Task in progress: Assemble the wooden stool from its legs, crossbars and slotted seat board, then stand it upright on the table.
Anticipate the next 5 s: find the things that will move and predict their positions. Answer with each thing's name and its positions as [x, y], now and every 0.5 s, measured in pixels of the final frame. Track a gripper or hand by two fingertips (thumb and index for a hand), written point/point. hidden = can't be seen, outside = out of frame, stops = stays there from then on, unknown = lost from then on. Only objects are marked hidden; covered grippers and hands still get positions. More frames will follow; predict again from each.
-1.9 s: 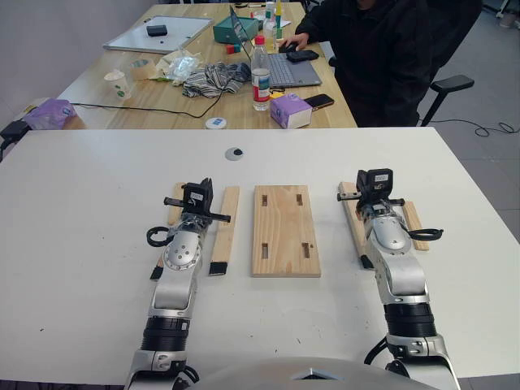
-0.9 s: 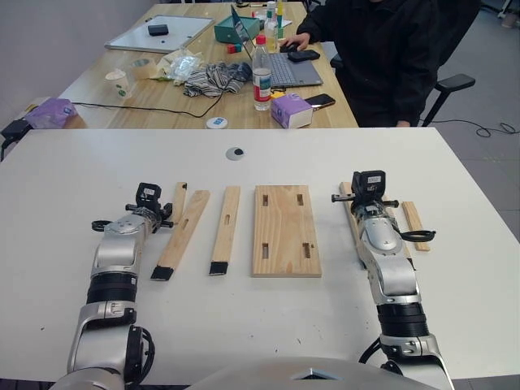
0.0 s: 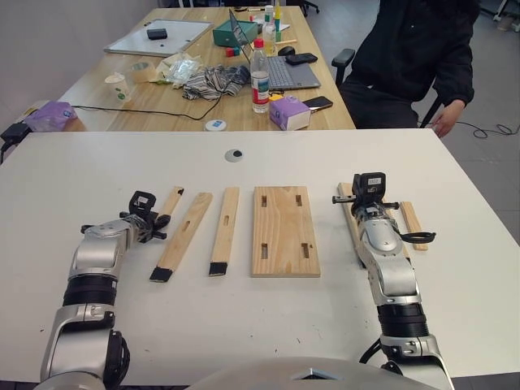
short wooden crossbar with black mark: [168, 207] [265, 132] [270, 128] [275, 124] [286, 135] [288, 137] [313, 136] [355, 158] [378, 184] [383, 198] [375, 199]
left gripper: [161, 212]/[171, 217] [258, 143]/[264, 147] [258, 139]/[267, 146] [258, 135]/[270, 144] [269, 140]/[281, 152] [271, 144]/[283, 155] [272, 141]/[286, 155] [251, 139]/[270, 150] [237, 140]/[257, 148] stops
right gripper: [356, 175]/[361, 175] [290, 129]/[293, 114] [300, 126]/[300, 108] [310, 123]/[307, 102] [309, 124]/[305, 101] [308, 124]/[304, 111] [329, 121]/[329, 113] [370, 147]/[372, 139] [393, 175]/[395, 168] [397, 189]/[399, 181] [386, 190]/[389, 183]
hand on the right: [431, 124]/[435, 136] [435, 124]/[439, 136] [436, 124]/[440, 136] [437, 125]/[440, 136] [437, 124]/[439, 136] [437, 125]/[439, 136] [438, 126]/[440, 137] [437, 126]/[439, 137] [438, 129]/[440, 139] stops

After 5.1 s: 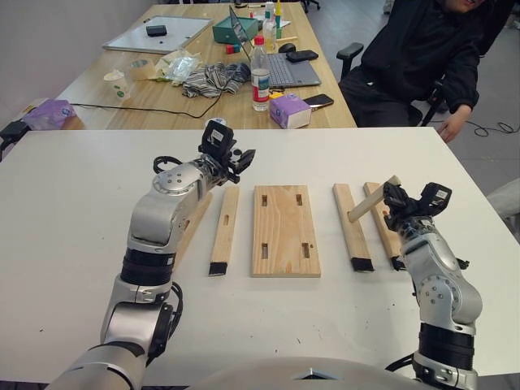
short wooden crossbar with black mark: [374, 199] [353, 201] [338, 200] [328, 197] [326, 196] [325, 195] [323, 194] [323, 194] [345, 135] [377, 39] [374, 37]
wooden leg with black taped tip: [353, 227] [343, 227] [334, 226] [327, 224] [324, 223] [322, 222] [320, 221] [320, 221] [321, 156] [314, 61] [295, 70]
slotted wooden seat board: [285, 231] [284, 231] [281, 233] [277, 235] [276, 236] stops
left gripper: [235, 141]/[256, 150] [275, 137]/[292, 146] [314, 137]/[326, 144] [352, 141]/[357, 142] [298, 86]/[305, 88] [245, 32]/[254, 33] [207, 10]/[215, 10] [191, 35]/[198, 35] [210, 58]/[217, 58] [254, 59]/[265, 59] [259, 45]/[269, 44]
right gripper: [383, 190]/[387, 183] [357, 192]/[365, 189] [338, 191]/[349, 189] [325, 186]/[337, 184] [322, 197]/[334, 192] [319, 207]/[332, 201] [318, 219]/[332, 211] [322, 232]/[337, 224] [325, 193]/[343, 187] [324, 128]/[344, 121] [318, 148]/[333, 130]
hand on the right: [436, 132]/[440, 142] [442, 99]/[440, 110] [447, 85]/[444, 96] [452, 84]/[452, 94] [436, 97]/[435, 107] [420, 111]/[419, 119] [411, 119]/[408, 127] [409, 119]/[407, 127] [411, 118]/[410, 127] [414, 117]/[415, 126] outside

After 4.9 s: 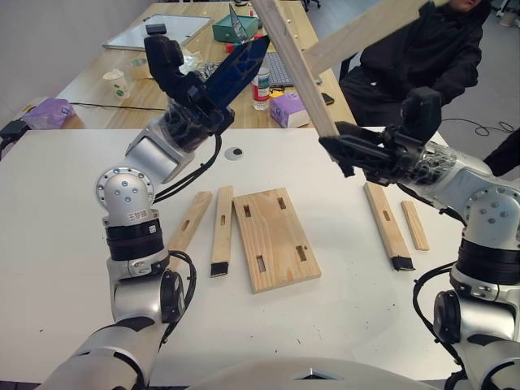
short wooden crossbar with black mark: [374, 27] [377, 77] [362, 94] [314, 138] [289, 176] [296, 203] [290, 209] [294, 213] [293, 210] stops
wooden leg with black taped tip: [297, 65] [287, 91] [273, 106] [256, 145] [249, 179] [255, 205] [250, 211] [254, 214] [253, 211] stops
left gripper: [258, 38]/[269, 37] [261, 71]/[271, 72] [260, 82]/[271, 83] [246, 120]/[260, 126] [240, 153]/[257, 164] [248, 181]/[264, 195] [242, 186]/[257, 202] [247, 189]/[262, 206] stops
right gripper: [319, 140]/[336, 123] [310, 181]/[324, 157] [306, 193]/[319, 168] [315, 217]/[324, 194] [328, 231]/[335, 209] [349, 230]/[355, 208] [351, 231]/[357, 209] [350, 233]/[356, 210] stops
hand on the right: outside [495, 134]/[500, 148] [448, 145]/[453, 158] outside outside outside outside outside [427, 132]/[431, 140] [432, 134]/[436, 145] [438, 137]/[442, 151]

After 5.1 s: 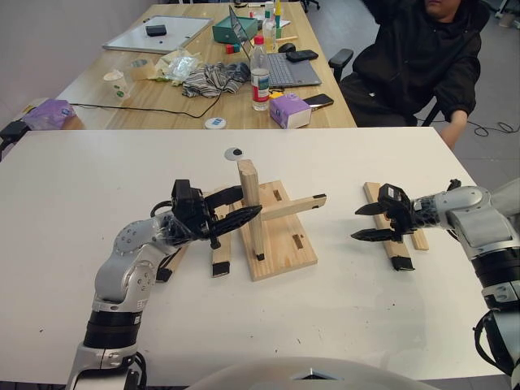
wooden leg with black taped tip: [253, 210] [255, 213] [248, 211] [248, 202] stops
wooden leg with black taped tip: [181, 235] [181, 235] [181, 235] [181, 235] [181, 235] [181, 235] [168, 221] [244, 72] [293, 19] [308, 18] [328, 60]
wooden leg with black taped tip: [223, 231] [223, 232] [223, 232] [223, 232] [210, 232] stops
slotted wooden seat board: [271, 230] [273, 229] [278, 222] [280, 214] stops
left gripper: [246, 188]/[262, 207] [250, 194]/[264, 216] [243, 195]/[255, 216] [241, 186]/[253, 209] [204, 220]/[213, 240] [171, 234]/[192, 245] [161, 225]/[175, 231] [246, 64]/[266, 66] [280, 24]/[301, 37] [275, 26]/[293, 53] [251, 8]/[269, 34]
right gripper: [350, 236]/[354, 213] [350, 236]/[354, 212] [348, 241]/[354, 219] [348, 248]/[354, 226] [340, 209]/[357, 192] [372, 158]/[400, 153] [369, 148]/[397, 141] outside [345, 0]/[362, 0] [345, 0]/[362, 0] [348, 44]/[364, 39]
hand on the left: outside [308, 53]/[299, 49] [312, 62]/[298, 55] [300, 58]/[290, 53] [300, 46]/[289, 39] [300, 47]/[288, 40] [303, 47]/[290, 41] [302, 44]/[288, 37] stops
hand on the right: [440, 137]/[444, 152] [446, 145]/[450, 157] [452, 149]/[454, 161] [453, 149]/[455, 162] [444, 141]/[447, 154] [471, 47]/[479, 34] [448, 10]/[440, 2] outside outside outside outside

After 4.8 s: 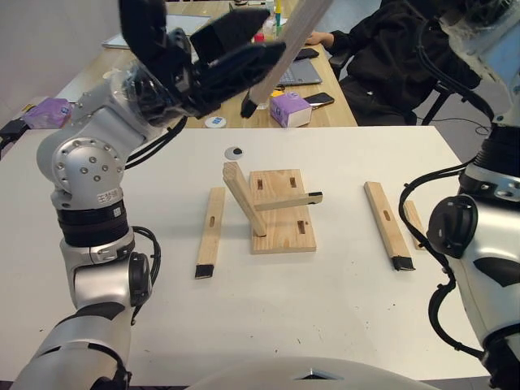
short wooden crossbar with black mark: [287, 202] [287, 202] [287, 202] [286, 202] [285, 191] [277, 191] [268, 191] [275, 192] [279, 193] [275, 197] [270, 205]
wooden leg with black taped tip: [245, 200] [245, 200] [245, 200] [243, 200] [245, 189] [236, 188] [226, 188] [233, 191] [236, 193] [232, 197] [226, 205]
wooden leg with black taped tip: [310, 13] [348, 114] [352, 166] [340, 184] [338, 180] [329, 179] [320, 179] [319, 179] [318, 180] [315, 184] [308, 193]
slotted wooden seat board: [279, 211] [279, 211] [279, 211] [279, 212] [278, 204] [272, 203] [265, 203] [269, 204] [271, 205] [266, 209] [263, 216]
left gripper: [270, 12]/[286, 46] [229, 3]/[249, 20] [209, 10]/[228, 19] [210, 10]/[229, 19] [208, 22]/[227, 32] [212, 38]/[232, 46] [216, 55]/[238, 61] [219, 63]/[241, 68] [234, 67]/[250, 67] [267, 76]/[278, 76] [276, 68]/[285, 68]
right gripper: [345, 0]/[362, 0] [350, 94]/[367, 84] [353, 138]/[358, 130] [344, 159]/[345, 151] [338, 169]/[340, 154] [331, 175]/[331, 154] [323, 180]/[322, 154] [323, 182]/[320, 156] [325, 184]/[320, 158] [326, 186]/[318, 161] [318, 194]/[310, 170]
hand on the right: outside [483, 37]/[482, 54] [517, 39]/[517, 34] [504, 8]/[510, 2] [451, 8]/[446, 0] [454, 14]/[445, 8] [461, 21]/[450, 16] [460, 20]/[448, 10] [457, 16]/[446, 3] [452, 13]/[441, 2] [449, 23]/[434, 14]

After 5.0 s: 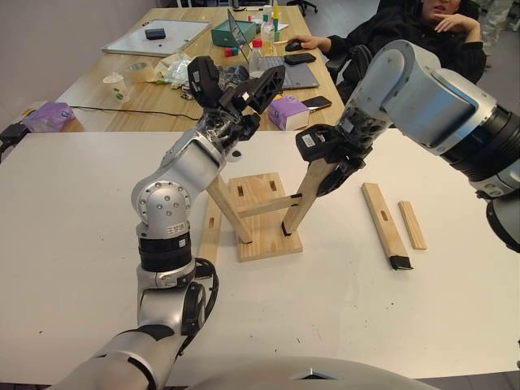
short wooden crossbar with black mark: [270, 206] [254, 214] [258, 211] [261, 209] [251, 197] [239, 188] [239, 188] [224, 193] [227, 189] [235, 183] [237, 180]
wooden leg with black taped tip: [226, 206] [210, 212] [215, 209] [219, 205] [210, 189] [200, 176] [200, 175] [186, 171] [193, 166] [207, 160] [211, 158]
wooden leg with black taped tip: [307, 193] [293, 201] [298, 198] [304, 196] [290, 189] [274, 184] [275, 185] [250, 197] [252, 196] [262, 192] [264, 191]
wooden leg with black taped tip: [210, 232] [208, 236] [209, 234] [211, 233] [206, 232] [201, 233] [201, 233] [185, 230] [180, 227] stops
slotted wooden seat board: [262, 216] [253, 222] [254, 220] [254, 219] [253, 209] [252, 201] [252, 200] [246, 204] [251, 203] [259, 200] [262, 199]
left gripper: [275, 67]/[284, 67] [261, 62]/[269, 60] [232, 109]/[239, 110] [203, 157]/[209, 159] [179, 83]/[187, 84] [174, 52]/[182, 53] [160, 166]/[166, 168] [209, 197]/[214, 200] [233, 206]/[237, 208] [244, 211]/[249, 214] [246, 215]/[251, 218]
right gripper: [317, 195]/[309, 171] [292, 209]/[286, 184] [310, 193]/[309, 179] [328, 178]/[333, 173] [338, 87]/[345, 86] [299, 67]/[305, 65] [305, 138]/[307, 134] [257, 207]/[258, 203] [261, 211]/[262, 207] [285, 195]/[287, 192] [299, 187]/[302, 183]
hand on the right: [448, 24]/[434, 15] [440, 29]/[425, 22] [445, 28]/[430, 21] [450, 26]/[435, 20] outside [435, 23]/[428, 13] [439, 18]/[428, 10] [446, 18]/[435, 18] [444, 17]/[435, 16] [440, 14]/[432, 10] [438, 13]/[429, 9]

